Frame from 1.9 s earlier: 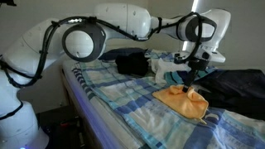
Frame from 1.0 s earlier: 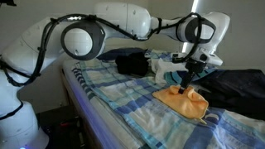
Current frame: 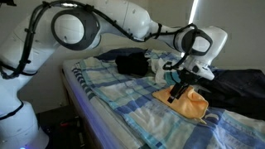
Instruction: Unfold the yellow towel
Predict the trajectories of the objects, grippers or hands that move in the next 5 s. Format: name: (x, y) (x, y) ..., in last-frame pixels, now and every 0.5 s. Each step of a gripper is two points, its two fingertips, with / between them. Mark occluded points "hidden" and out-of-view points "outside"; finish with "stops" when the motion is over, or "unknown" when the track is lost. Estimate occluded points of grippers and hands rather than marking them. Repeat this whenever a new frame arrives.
yellow towel: (184, 101) (184, 101) (184, 101) (184, 101) (184, 101) (184, 101) (185, 101) (186, 101) (183, 103) (176, 106) (175, 106)
gripper: (170, 102)/(176, 99) (167, 109)/(174, 103) (165, 111)/(174, 104) (163, 108)/(173, 101) (164, 106)/(173, 99) (167, 104)/(173, 99) (171, 101)/(172, 100) (172, 101)/(172, 101) (167, 103)/(168, 103) (159, 104)/(159, 104) (158, 106)/(158, 106)

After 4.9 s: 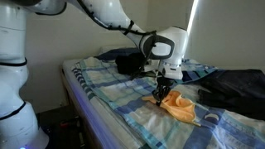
yellow towel: (176, 106) (168, 108) (163, 110) (158, 112) (153, 115) stops
gripper: (158, 105)/(159, 105) (152, 111)/(152, 111) (147, 113)/(147, 113) (138, 115)/(139, 115) (129, 117)/(135, 114) (128, 109)/(140, 105) (127, 103)/(139, 98) (127, 99)/(134, 94) (136, 102)/(137, 95) (141, 105)/(139, 99) (140, 103)/(140, 103)

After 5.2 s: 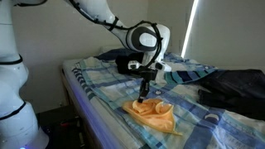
yellow towel: (151, 115) (151, 113) (150, 110) (149, 106) (149, 104) (149, 106) stops
gripper: (140, 102)/(140, 102) (140, 95)/(140, 95) (141, 84)/(141, 83) (142, 74)/(142, 74) (146, 75)/(146, 75) (148, 79)/(148, 78) (155, 84)/(157, 78) (150, 93)/(152, 85) (151, 98)/(147, 90) (150, 98)/(145, 90) (156, 98)/(146, 91)

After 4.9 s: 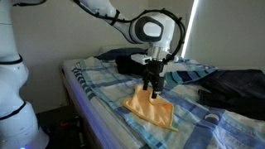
yellow towel: (149, 106) (149, 106) (149, 106) (149, 106) (150, 106) (150, 105) (151, 104) (154, 104) (158, 104) stops
gripper: (154, 98)/(145, 90) (161, 97)/(147, 91) (157, 97)/(143, 93) (152, 100)/(147, 99) (152, 99)/(151, 99) (159, 95)/(158, 95) (167, 89)/(166, 89) (171, 87)/(170, 87) (181, 87)/(180, 86) (184, 92)/(178, 90) (194, 89)/(179, 84)

